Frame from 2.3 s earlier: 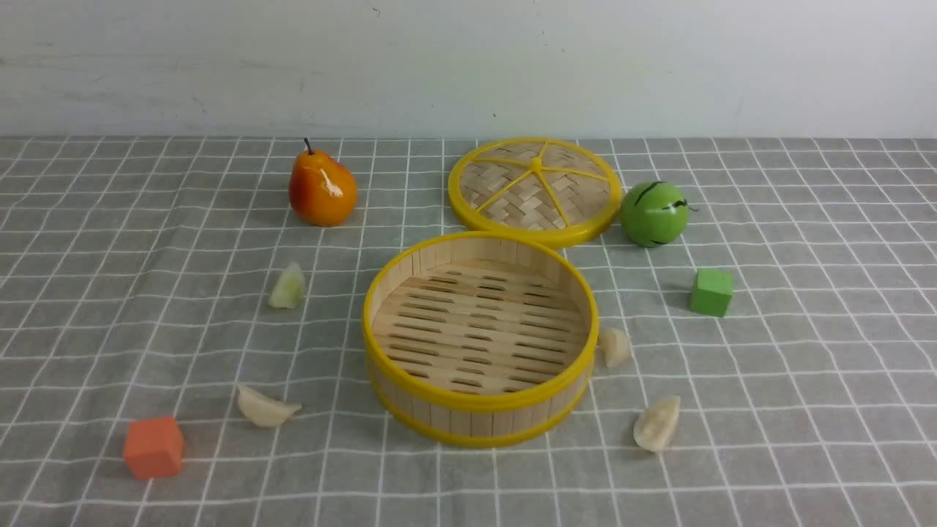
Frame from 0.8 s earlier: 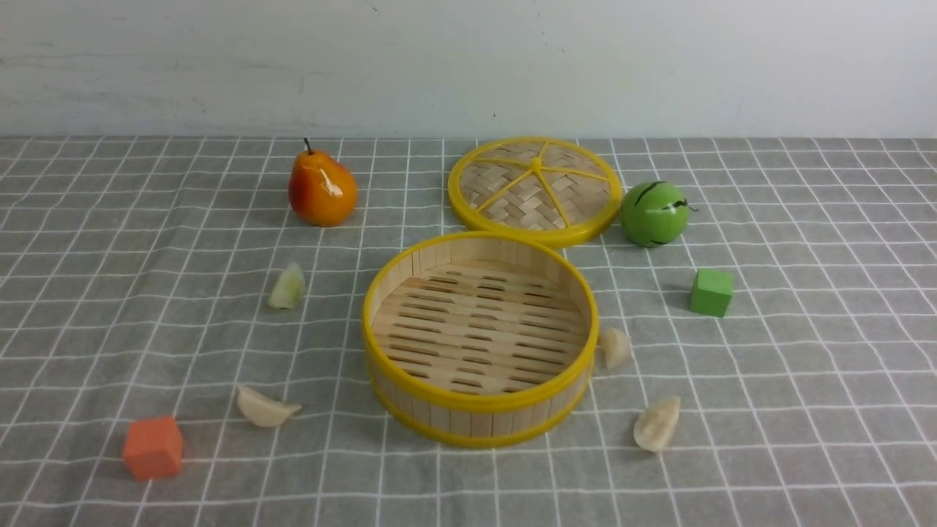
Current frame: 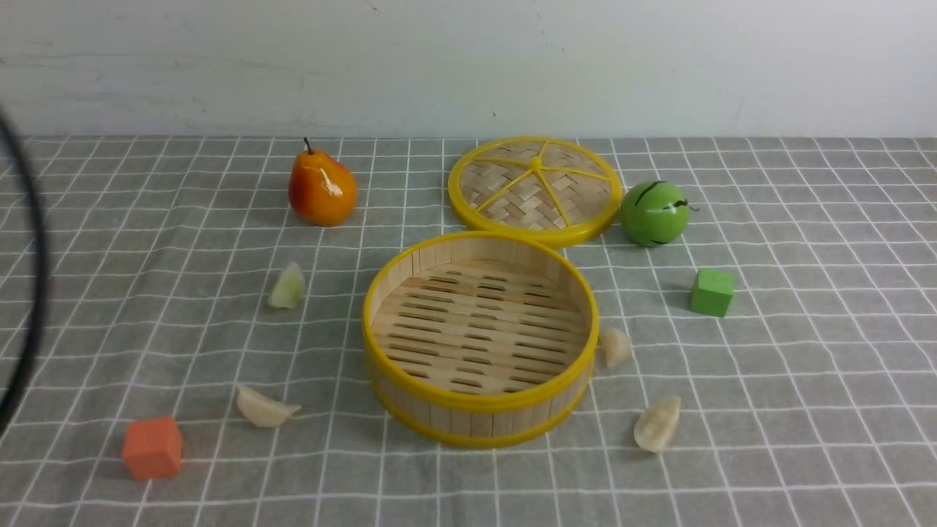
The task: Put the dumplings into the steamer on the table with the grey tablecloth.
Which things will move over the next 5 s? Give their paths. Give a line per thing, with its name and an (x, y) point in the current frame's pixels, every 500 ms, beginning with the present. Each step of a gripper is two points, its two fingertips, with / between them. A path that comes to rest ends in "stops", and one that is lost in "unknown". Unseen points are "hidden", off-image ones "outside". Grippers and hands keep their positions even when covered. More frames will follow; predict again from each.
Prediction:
pale green dumpling: (288, 287) (288, 266) (288, 246) (288, 225) (344, 245) (400, 264) (445, 280) (445, 280) (445, 280) (445, 280) hidden
white dumpling: (265, 407) (265, 407) (265, 407) (265, 407) (265, 407) (265, 407) (265, 407) (267, 408) (275, 392) (339, 355) (423, 340)
robot's left gripper: outside (233, 250)/(248, 247) (268, 284)/(297, 284) (284, 230)/(309, 230) (431, 287)/(465, 285) (370, 191)/(426, 192) (281, 396)/(331, 383) (228, 399)/(275, 378) (256, 398)/(283, 389) (369, 257)/(391, 255) (413, 322)/(448, 326)
robot's right gripper: outside (907, 450)/(910, 450) (888, 441)/(892, 441) (883, 439)/(889, 439) (875, 435)/(882, 435) (869, 434)/(879, 434) (852, 443)/(862, 443) (844, 444)/(855, 445) (843, 444)/(856, 445) (842, 441)/(856, 442) (826, 454)/(841, 453)

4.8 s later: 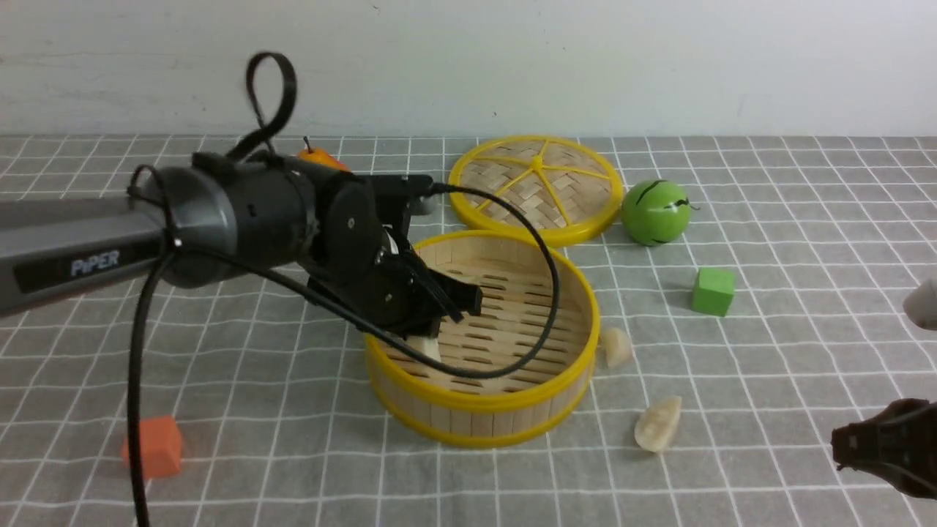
small beige dumpling: (616, 347) (616, 347) (616, 347) (616, 347) (625, 249) hidden hidden (514, 300) (514, 300) (514, 300) hidden
cream dumpling: (657, 425) (657, 425) (657, 425) (657, 425) (657, 425) (657, 425) (657, 425) (657, 425) (617, 374) (526, 304) (494, 332)
robot's left gripper: (418, 326)/(438, 327) (388, 255)/(443, 260) (138, 287)/(142, 288) outside outside outside outside outside outside stops
robot's right gripper: (835, 447)/(849, 448) (753, 428)/(768, 424) (619, 329)/(656, 324) (609, 337)/(640, 336) (635, 329)/(651, 326) (512, 260)/(527, 255) (519, 259)/(568, 249) (636, 406)/(685, 407) (640, 403)/(668, 399) (486, 327)/(510, 319) (506, 192)/(550, 178)

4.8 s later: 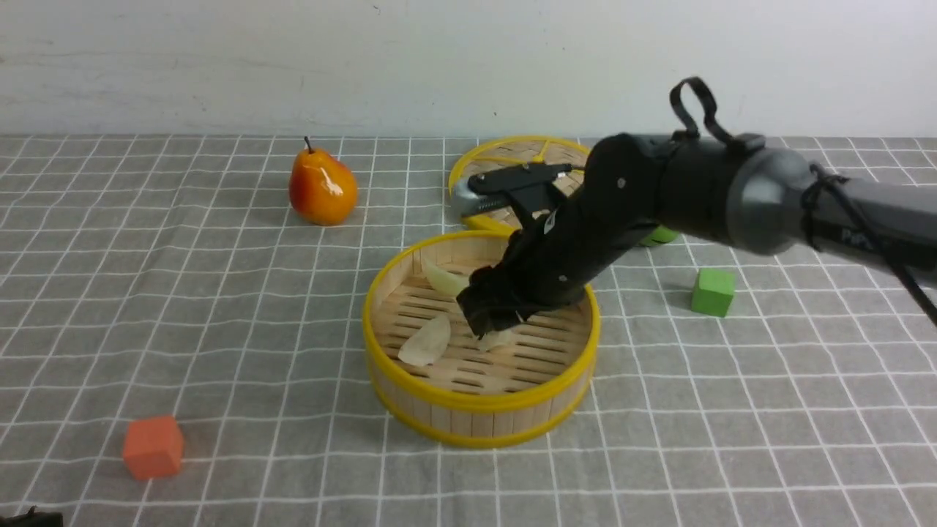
robot's right gripper: (472, 323)/(513, 309) (737, 52)/(743, 50) (854, 358)/(854, 358) (919, 493)/(920, 492) outside outside outside stops

